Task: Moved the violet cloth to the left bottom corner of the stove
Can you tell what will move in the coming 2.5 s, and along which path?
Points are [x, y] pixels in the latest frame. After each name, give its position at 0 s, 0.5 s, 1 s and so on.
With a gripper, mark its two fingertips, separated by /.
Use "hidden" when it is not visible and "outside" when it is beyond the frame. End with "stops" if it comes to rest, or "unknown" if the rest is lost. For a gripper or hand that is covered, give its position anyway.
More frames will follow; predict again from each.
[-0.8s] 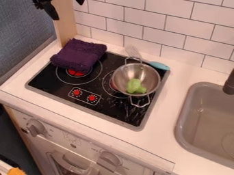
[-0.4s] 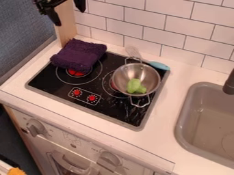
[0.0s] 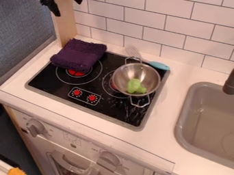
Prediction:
violet cloth: [79, 55] [79, 55] [79, 55] [74, 61] [60, 73] [45, 83]
black robot gripper: [58, 16]/[79, 4] [60, 36]/[81, 26] [62, 56]/[83, 47] [60, 65]/[80, 56] [47, 78]/[69, 68] [30, 89]/[53, 78]

